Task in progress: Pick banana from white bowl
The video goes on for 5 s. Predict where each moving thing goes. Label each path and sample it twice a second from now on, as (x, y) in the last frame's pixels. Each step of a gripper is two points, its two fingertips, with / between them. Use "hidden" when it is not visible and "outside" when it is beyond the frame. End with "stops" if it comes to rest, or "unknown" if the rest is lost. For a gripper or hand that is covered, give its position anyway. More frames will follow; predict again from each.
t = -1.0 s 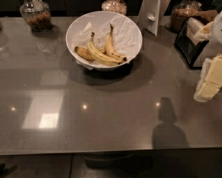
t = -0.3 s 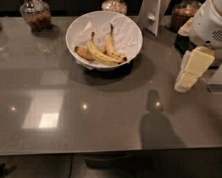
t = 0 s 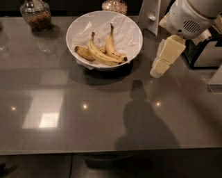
yellow-green banana: (100, 56) (100, 56) (100, 56) (100, 56) (100, 56) (100, 56) (100, 56) (100, 56) (100, 56) (101, 55) (103, 51)
robot gripper: (156, 76)/(153, 73) (140, 66)/(138, 62) (126, 60)/(124, 56) (114, 56)/(112, 52) (101, 51)/(100, 47) (96, 50)/(96, 45) (91, 55)/(94, 48) (92, 57)/(96, 50) (92, 60)/(98, 51) (94, 60)/(98, 52) (96, 56)/(100, 48)

